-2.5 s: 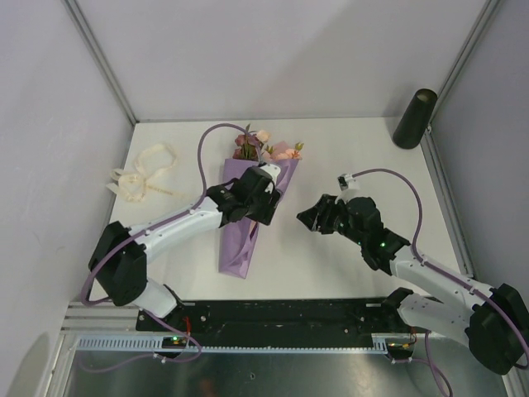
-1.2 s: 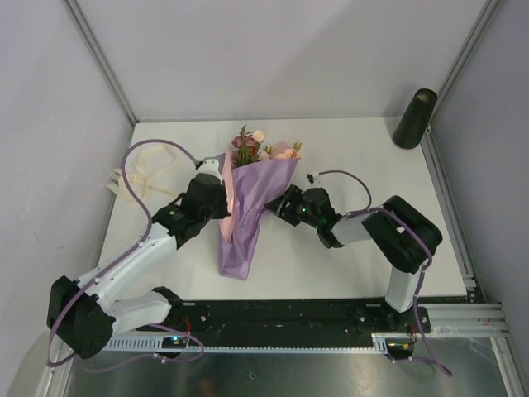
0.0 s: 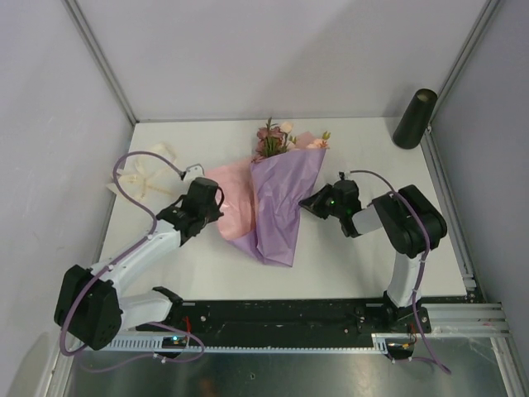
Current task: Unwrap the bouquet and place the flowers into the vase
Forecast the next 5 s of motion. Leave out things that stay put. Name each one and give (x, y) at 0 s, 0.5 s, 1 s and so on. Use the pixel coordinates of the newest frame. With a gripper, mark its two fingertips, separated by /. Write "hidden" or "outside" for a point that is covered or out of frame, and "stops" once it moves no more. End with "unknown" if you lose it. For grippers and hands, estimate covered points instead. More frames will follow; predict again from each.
purple and pink wrapping paper: (269, 204) (267, 206) (267, 206) (267, 206) (267, 206) (266, 206) (270, 207) (282, 209) (289, 211) stops
peach rose stem: (300, 178) (305, 176) (306, 176) (306, 176) (306, 176) (306, 176) (306, 176) (308, 177) stops
robot's left gripper: (213, 209)/(213, 209) (202, 226)/(215, 221) (191, 192)/(220, 187) (187, 208)/(216, 212) (186, 210)/(216, 213) stops
robot's right gripper: (301, 202)/(301, 202) (308, 197)/(311, 199) (296, 190)/(307, 191) (261, 188)/(276, 186) (259, 194)/(267, 192) (274, 188)/(274, 188) (315, 199)/(315, 199) (349, 205)/(349, 205) (365, 217)/(365, 217) (376, 218)/(382, 222) (357, 187)/(365, 190)

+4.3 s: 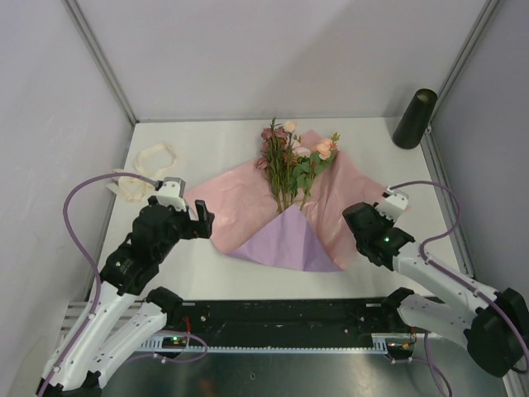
robot's left gripper: (183, 211)/(213, 214) (184, 212)/(213, 215) (183, 212)/(213, 215) (186, 214)/(216, 215) (204, 220)/(231, 213) (203, 193)/(230, 190) (194, 201)/(222, 204) (190, 201)/(219, 204) stops
robot's right gripper: (372, 222)/(374, 223) (373, 198)/(382, 203) (328, 188)/(332, 189) (333, 199)/(337, 202) (330, 190)/(334, 192) (323, 179)/(326, 182) (301, 194)/(304, 194) (292, 214)/(294, 214) (291, 217)/(294, 217) (300, 207)/(303, 208) (292, 225)/(294, 225)

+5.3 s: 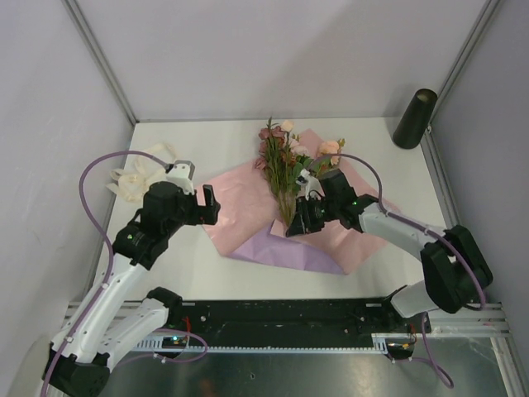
purple and pink wrapping paper: (296, 213) (296, 212) (296, 212) (296, 212) (297, 217) (296, 225) stops
robot's left gripper: (189, 202)/(218, 205) (207, 209)/(233, 212) (212, 212)/(238, 214) (207, 214)/(233, 216) (212, 217)/(237, 219) (207, 216)/(233, 217) (195, 213)/(223, 215) (191, 212)/(220, 214) stops
robot's right gripper: (287, 234)/(289, 233) (288, 223)/(290, 222) (312, 203)/(314, 204) (299, 226)/(301, 226) (288, 259)/(290, 258) (290, 300)/(292, 299) (296, 291)/(298, 290) (300, 269)/(303, 269) (302, 197)/(307, 198) (273, 191)/(279, 189) (272, 190)/(278, 187)

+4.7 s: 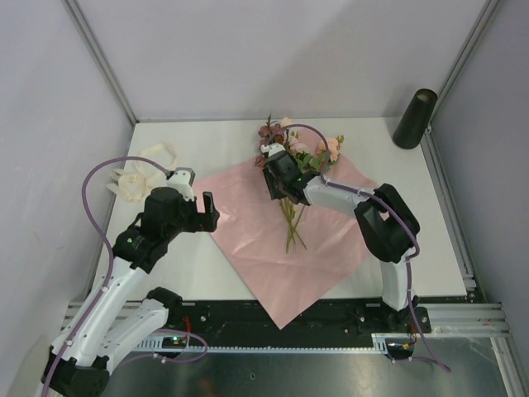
dusty mauve rose stem: (275, 164) (274, 164) (273, 164) (273, 164) (273, 152) (297, 91) (396, 40) (446, 22) (437, 34) (440, 47) (443, 73)
robot's right gripper: (273, 191)/(280, 188) (273, 191)/(278, 189) (272, 191)/(279, 188) (276, 191)/(281, 189) (275, 185)/(275, 185) (294, 122)/(294, 122) (397, 46)/(397, 46) (446, 18)/(446, 18) (437, 29)/(437, 29) (431, 56)/(434, 57) (431, 65)/(451, 71)

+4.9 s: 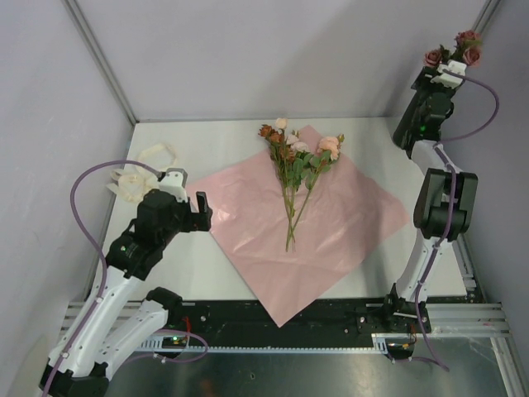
dusty mauve rose stem: (443, 70) (446, 92) (441, 98) stops
peach rose stem: (315, 178) (315, 178) (315, 178) (315, 178) (315, 178) (315, 178) (315, 178) (315, 178) (316, 173) (342, 134) (377, 84)
robot's right gripper: (429, 67)/(448, 72) (425, 78)/(452, 91) (415, 109)/(444, 122) (349, 126)/(377, 129) (289, 176)/(299, 176) (299, 188)/(306, 190) (310, 183)/(316, 185) (312, 184)/(317, 186) (315, 181)/(315, 181) (333, 141)/(333, 141) (367, 96)/(367, 96)

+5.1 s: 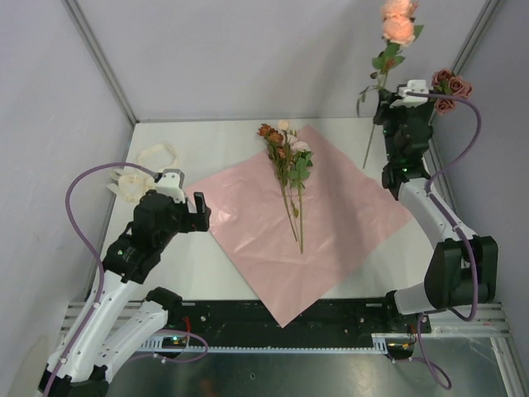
dusty mauve rose stem: (441, 98) (447, 96) (453, 94) (461, 92) (464, 94) (457, 97) (447, 98) stops
peach rose stem: (386, 70) (413, 43) (439, 15) (437, 40) (427, 59) (421, 64) stops
robot's right gripper: (383, 89)/(383, 89) (434, 51)/(434, 51) (449, 17)/(449, 17) (440, 35)/(440, 35) (423, 64)/(444, 65) (407, 61)/(433, 63) (341, 115)/(359, 116) (301, 165)/(310, 166) (288, 160)/(295, 161) (287, 165)/(288, 165) (290, 157)/(290, 157)

